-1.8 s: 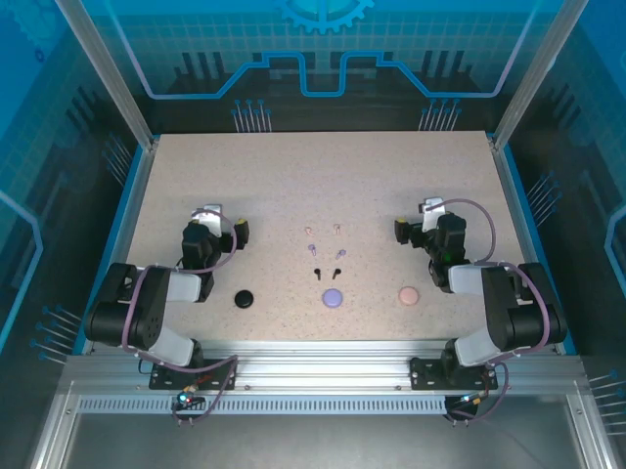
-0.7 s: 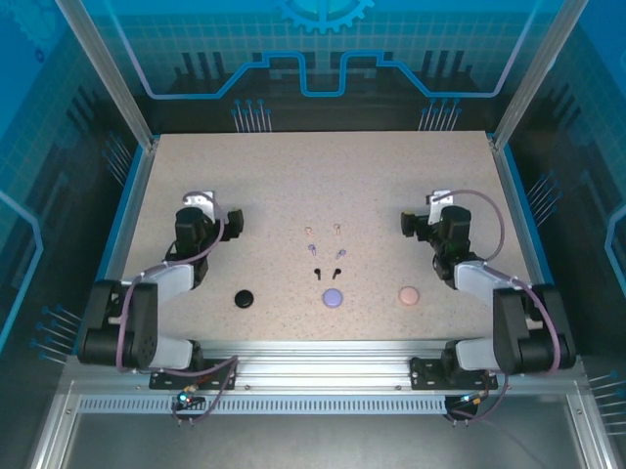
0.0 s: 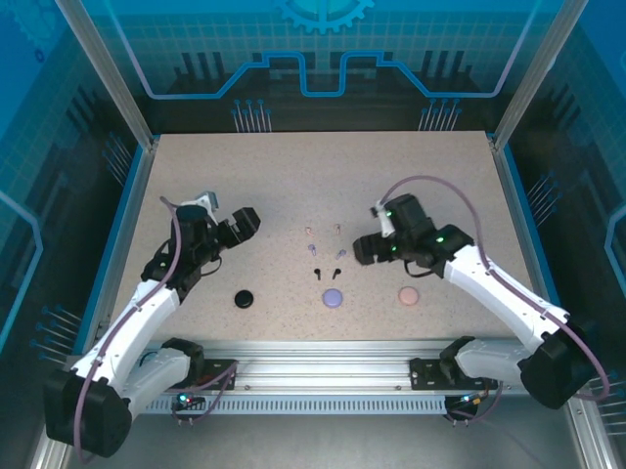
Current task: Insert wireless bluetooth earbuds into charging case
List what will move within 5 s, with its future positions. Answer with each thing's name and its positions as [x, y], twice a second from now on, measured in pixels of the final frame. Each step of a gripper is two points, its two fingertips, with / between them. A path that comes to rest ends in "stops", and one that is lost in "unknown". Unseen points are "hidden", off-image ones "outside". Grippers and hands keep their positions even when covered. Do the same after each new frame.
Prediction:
purple charging case: [333, 298] hidden hidden hidden [333, 298] [333, 298] [333, 298] [333, 298] [333, 298] [338, 269] [344, 240]
robot's left gripper: [226, 226]/[253, 214] [231, 228]/[260, 216] [230, 230]/[260, 219] [230, 229]/[260, 218] [231, 229]/[260, 218] [232, 229]/[261, 219] [232, 229]/[262, 219] [234, 230]/[263, 220] [234, 230]/[264, 220] [235, 230]/[264, 220] [243, 220]/[267, 210]
robot's right gripper: [361, 246]/[390, 241] [336, 302]/[362, 290] [322, 305]/[347, 290] [325, 304]/[345, 292] [325, 306]/[345, 300] [323, 305]/[348, 297] [324, 300]/[346, 291] [321, 302]/[342, 294] [322, 302]/[342, 295] [323, 302]/[340, 296] [325, 273]/[342, 271]

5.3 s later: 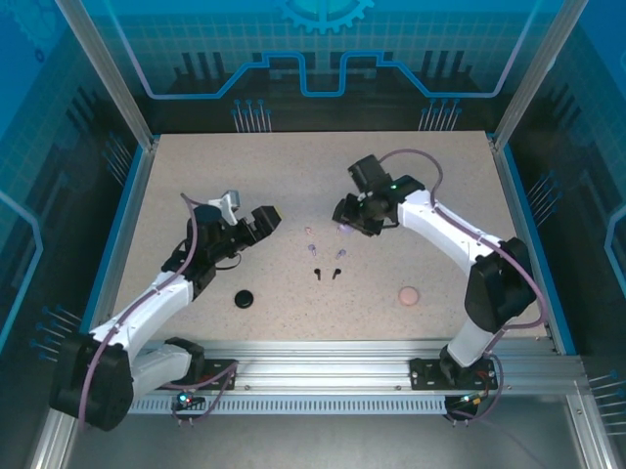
purple charging case: [347, 223] [338, 217] [329, 211] [323, 209] [323, 208] [322, 209] [324, 208] [329, 211] stops
robot's left gripper: [260, 223]/[280, 212] [293, 221]/[310, 218] [311, 216]/[324, 214] [316, 210]/[325, 208] [318, 206]/[323, 205] [319, 206]/[323, 205] [321, 205]/[325, 205] [328, 211]/[331, 212] stops
robot's right gripper: [341, 218]/[356, 226] [330, 197]/[339, 211] [321, 198]/[330, 212] [318, 200]/[327, 214] [318, 197]/[326, 212] [316, 190]/[330, 213] [363, 196]/[382, 213] [345, 212]/[362, 214] [337, 211]/[352, 212] [344, 210]/[360, 212] [345, 212]/[357, 213]

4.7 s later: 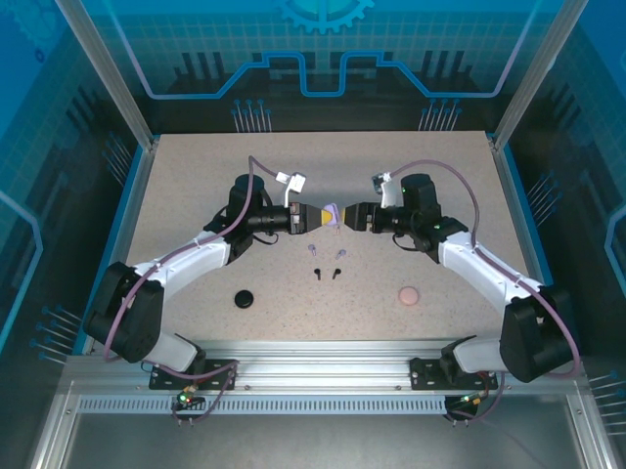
purple charging case: [331, 214] [331, 214] [331, 213] [332, 214] [333, 214] [338, 213] [343, 212] [341, 220] stops
robot's left gripper: [328, 214]/[331, 215] [329, 214]/[331, 215] [329, 213]/[332, 213] [331, 214]/[333, 214] [331, 214]/[333, 214] [325, 212]/[339, 217] [321, 207]/[333, 215] [331, 219]/[337, 222] [338, 226]/[342, 228] stops
robot's right gripper: [345, 211]/[360, 213] [344, 214]/[354, 215] [341, 215]/[350, 216] [341, 213]/[348, 214] [340, 214]/[341, 214] [345, 207]/[345, 207] [355, 216]/[355, 216] [352, 222]/[352, 222] [350, 218]/[350, 218] stops

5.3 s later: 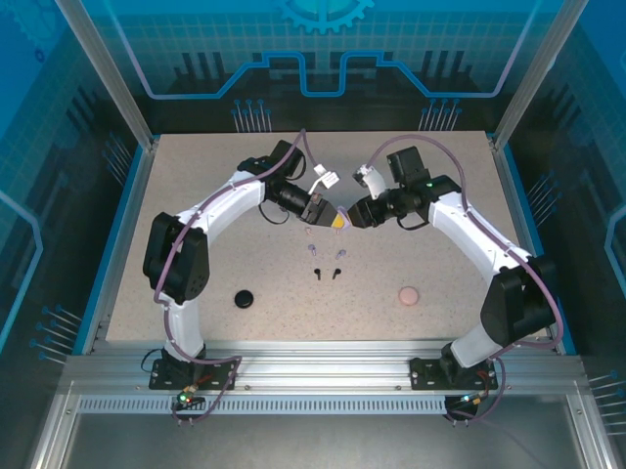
purple charging case: [340, 219] [328, 222] [307, 220] [286, 207] [277, 196] [268, 190] [258, 186] [250, 184] [241, 183] stops
robot's left gripper: [341, 225]/[343, 226] [327, 227]/[329, 229] [308, 226]/[311, 229] [286, 208]/[291, 212] [277, 198]/[283, 202] [272, 194]/[279, 197] [245, 184]/[252, 186] [240, 185]/[247, 186] stops
robot's right gripper: [350, 216]/[358, 212] [368, 209]/[386, 208] [366, 239]/[386, 245] [354, 239]/[374, 246] [339, 247]/[355, 255] [335, 242]/[349, 248] [308, 230]/[321, 229] [308, 243]/[318, 241] stops

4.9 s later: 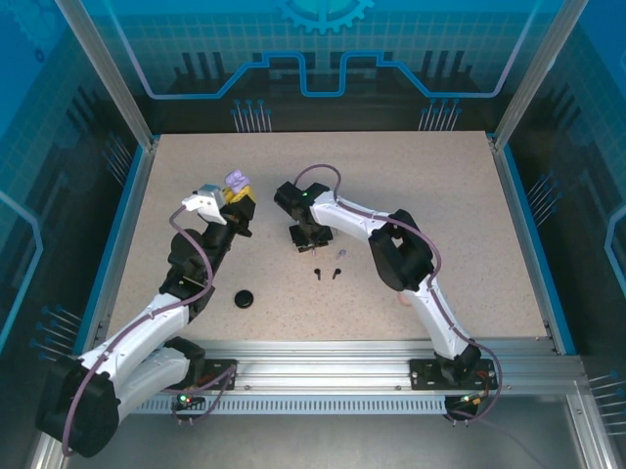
purple charging case: [237, 182] [237, 182] [244, 184] [263, 186] [284, 179] [298, 171] [305, 169] [308, 170] [309, 171] [309, 171] hidden
robot's left gripper: [239, 185]/[246, 186] [239, 185]/[246, 186] [243, 187]/[250, 189] [261, 190]/[267, 193] [288, 181]/[293, 185] [299, 173]/[305, 178] [309, 171]/[314, 176] stops
robot's right gripper: [308, 247]/[318, 245] [309, 247]/[317, 246] [312, 246]/[315, 246] [327, 223]/[330, 223] [345, 164]/[348, 164] [332, 148]/[336, 147] [311, 157]/[314, 156] [310, 156]/[314, 155] [312, 158]/[315, 157] [312, 162]/[315, 161] [304, 168]/[323, 161]

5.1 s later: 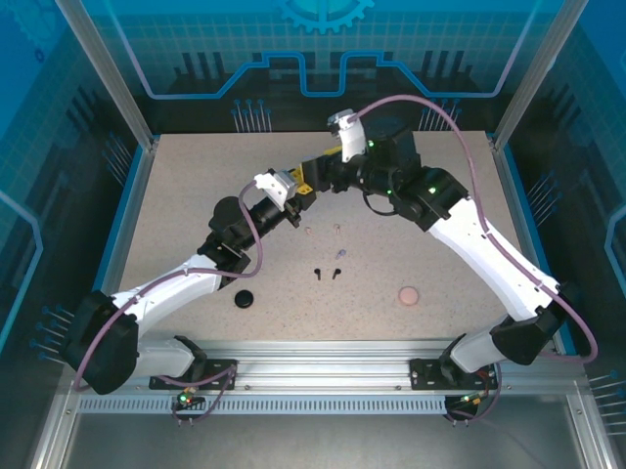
purple charging case: hidden [302, 164] [298, 166] [292, 169] [291, 170] [291, 170] [291, 170] [291, 171] [295, 170] [300, 169] [304, 168]
purple earbud: hidden [301, 168] [297, 170] [291, 173] [290, 174] [290, 174] [290, 174] [290, 174] [294, 174] [299, 173] [303, 172]
robot's left gripper: [311, 171]/[317, 177] [304, 167]/[311, 172] [294, 169]/[300, 173] [290, 171]/[297, 176] [290, 172]/[297, 177] [290, 172]/[297, 177] [290, 172]/[297, 177] [291, 173]/[297, 177] [295, 176]/[302, 181] [301, 172]/[308, 177] [305, 171]/[311, 176]
robot's right gripper: [307, 160]/[329, 154] [354, 154]/[378, 161] [344, 228]/[360, 234] [339, 244]/[351, 250] [339, 250]/[350, 255] [340, 250]/[347, 253] [342, 250]/[346, 252] [341, 233]/[344, 234] [346, 180]/[350, 181] [352, 138]/[357, 139] [324, 148]/[329, 148]

